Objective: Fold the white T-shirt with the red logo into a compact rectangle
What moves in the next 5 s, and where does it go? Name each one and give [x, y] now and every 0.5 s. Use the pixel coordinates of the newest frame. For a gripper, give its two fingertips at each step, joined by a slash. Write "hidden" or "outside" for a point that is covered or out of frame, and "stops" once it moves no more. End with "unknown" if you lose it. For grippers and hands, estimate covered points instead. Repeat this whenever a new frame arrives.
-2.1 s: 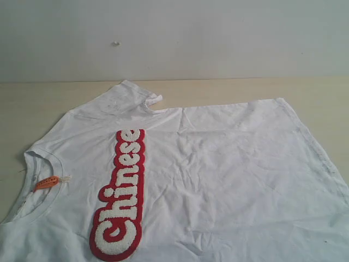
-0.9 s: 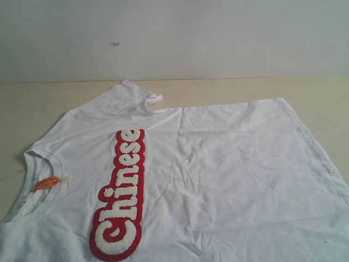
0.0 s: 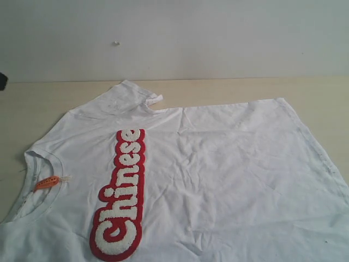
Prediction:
robot's left gripper: [5, 85]/[5, 85] [3, 178]/outside [19, 160]/[6, 208] [31, 151]/[19, 201] [32, 154]/[21, 203] [32, 139]/[23, 188] [22, 111]/[35, 155] [42, 148]/[34, 193] [40, 153]/[31, 197] stops
robot's right gripper: outside [327, 149]/[331, 131] [317, 170]/[316, 144] [311, 165]/[310, 137] [300, 157]/[301, 115] [322, 169]/[317, 124] [327, 154]/[322, 114] [341, 173]/[324, 140] [346, 179]/[325, 146] [331, 170]/[315, 136] [329, 174]/[314, 141]

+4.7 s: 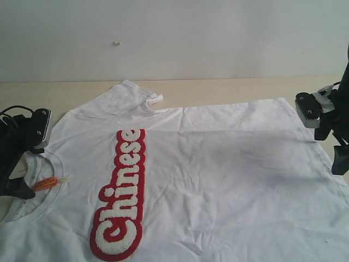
robot's left gripper: [41, 154]/[31, 197] [42, 154]/[32, 197] [43, 154]/[32, 197] [43, 152]/[34, 196] [33, 151]/[13, 197] [28, 170]/[14, 218] [29, 173]/[17, 219] stops
robot's right gripper: [334, 175]/[317, 142] [325, 177]/[311, 144] [330, 177]/[315, 143] [325, 174]/[312, 138] [322, 172]/[309, 137] [317, 172]/[305, 137] [324, 178]/[309, 143] [330, 178]/[313, 143] [325, 178]/[308, 143] [321, 168]/[303, 132] [319, 177]/[300, 142]

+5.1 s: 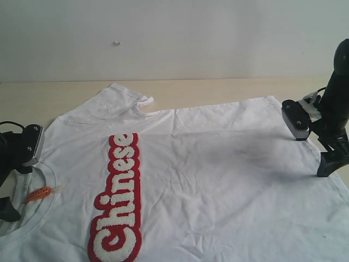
white T-shirt with red logo: [173, 186] [173, 186] [173, 186] [173, 186] [174, 186] [174, 186] [174, 184] [170, 180] [146, 153] [143, 123] [142, 104]
robot's left gripper: [29, 174]/[17, 220] [29, 174]/[17, 220] [29, 174]/[17, 220] [29, 174]/[17, 220] [29, 174]/[17, 220] [29, 174]/[17, 220] [24, 200]/[22, 203] [23, 183]/[22, 186] outside outside outside
robot's right gripper: [320, 177]/[301, 142] [324, 178]/[303, 143] [321, 178]/[303, 143] [321, 176]/[302, 141] [312, 161]/[308, 152] [310, 157]/[310, 154] [310, 157]/[310, 154] [312, 156]/[311, 154] [315, 96]/[316, 93] [334, 51]/[336, 47] outside

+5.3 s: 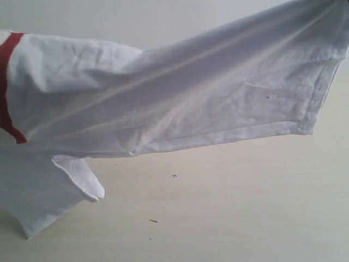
white T-shirt with red logo: [136, 100] [149, 114] [150, 104] [138, 147] [140, 137] [142, 132] [144, 133] [148, 130] [144, 134] [145, 135] [147, 135]
robot's left gripper: outside outside outside outside [15, 94]/[17, 96] [8, 65]/[36, 98] outside/[37, 96] outside/[31, 102] outside/[31, 104] outside/[31, 104] outside/[29, 103]
robot's right gripper: outside [340, 4]/[343, 1] outside [300, 90]/[303, 87] [273, 76]/[276, 73] [267, 82]/[280, 65] [262, 78]/[283, 66] [275, 66]/[298, 63] [279, 71]/[291, 70] [262, 118]/[262, 118] [272, 119]/[272, 119]

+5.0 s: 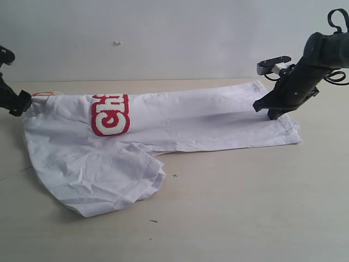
white T-shirt with red logo: [147, 135] [146, 134] [152, 136] [152, 136] [151, 138] [150, 153] [148, 173] [147, 179] [146, 181] stops
robot's left gripper: outside/[29, 103] outside/[25, 93] [5, 98]/[39, 117] [91, 105]/[104, 130] [97, 168]/[97, 168] [83, 208]/[83, 209] [64, 243]/[64, 243] [91, 166]/[91, 166] [89, 156]/[89, 156] [82, 144]/[82, 144] [49, 155]/[49, 155]
robot's right gripper: [272, 119]/[272, 119] [273, 119]/[273, 119] [276, 120]/[276, 120] [276, 122]/[277, 121] [276, 122]/[277, 122] [278, 127]/[278, 127] [289, 151]/[289, 151] [290, 157]/[291, 157] [272, 121]/[273, 121] [279, 132]/[279, 132] [281, 124]/[281, 124]

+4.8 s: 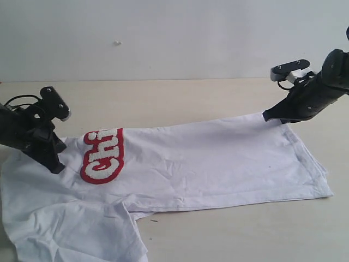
white T-shirt with red logo: [146, 181] [145, 181] [145, 181] [145, 183] [155, 186] [155, 186] [155, 186] [155, 186] [161, 184] [167, 182] [172, 177]
robot's left gripper: [62, 148]/[62, 148] [45, 154]/[45, 154] [73, 145]/[73, 145] [71, 194]/[71, 194] [60, 196]/[60, 196] [86, 174]/[86, 175] [110, 259]/outside outside outside [102, 235]/[100, 240] [117, 146]/[115, 150]
robot's right gripper: [281, 120]/[281, 120] [281, 127]/[281, 127] [283, 121]/[283, 121] [286, 150]/[286, 150] [307, 154]/[307, 154] [302, 127]/[302, 127] [285, 135]/[285, 135] [277, 144]/[277, 144] [276, 143]/[277, 143] [276, 143]/[277, 143] [276, 140]/[276, 140]

